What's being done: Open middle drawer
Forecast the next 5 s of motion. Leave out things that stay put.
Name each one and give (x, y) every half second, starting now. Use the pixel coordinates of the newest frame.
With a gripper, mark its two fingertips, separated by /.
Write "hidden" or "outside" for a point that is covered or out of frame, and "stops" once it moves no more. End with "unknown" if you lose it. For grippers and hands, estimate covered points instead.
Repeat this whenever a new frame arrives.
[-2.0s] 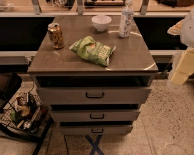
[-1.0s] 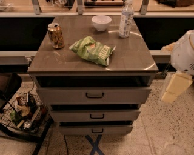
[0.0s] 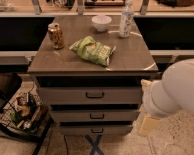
robot gripper: (142, 81)/(142, 134) (135, 89)/(135, 141) (127, 97)/(127, 147) (116, 106)/(119, 153) (111, 110)/(113, 152) (107, 110)/(109, 148) (105, 109)/(106, 148) (105, 111)/(104, 150) (101, 112)/(102, 150) (99, 111)/(101, 147) (100, 110)/(102, 146)

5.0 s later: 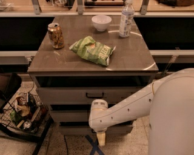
gray drawer with black handle: (95, 114) (95, 114) (95, 114) (95, 114) (95, 114) (95, 118) (95, 120) (95, 121) (95, 122) stops
robot gripper: (100, 110)/(102, 146) (100, 110)/(102, 146) (100, 110)/(101, 146) (100, 112)/(100, 141) (99, 114)/(100, 136) (99, 120)/(99, 127) (99, 123)/(99, 127) (99, 125)/(100, 129) (101, 129)/(101, 133) (102, 130)/(102, 134) (102, 130)/(102, 134)

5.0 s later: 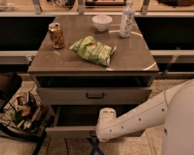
gray drawer with black handle: (95, 123) (95, 123) (95, 123) (95, 123) (95, 123) (95, 123) (95, 123) (95, 123) (95, 125) (95, 127) (95, 128)
robot gripper: (102, 130)/(102, 134) (104, 126)/(104, 130) (107, 120)/(107, 123) (109, 115)/(109, 119) (110, 112)/(110, 115) (110, 111)/(110, 114) (111, 112)/(111, 115) (113, 115)/(113, 118) (115, 120)/(116, 123) (118, 127)/(119, 130) (119, 129)/(119, 132)

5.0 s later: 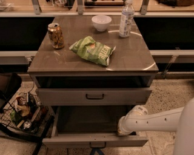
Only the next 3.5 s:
gray drawer with black handle: (95, 128) (95, 128) (95, 128) (95, 131) (95, 134) (95, 136) stops
robot gripper: (119, 129)/(119, 132) (121, 130)/(121, 133) (124, 131)/(124, 134) (126, 137)/(127, 140) (128, 141)/(128, 144) (129, 145)/(129, 148) stops

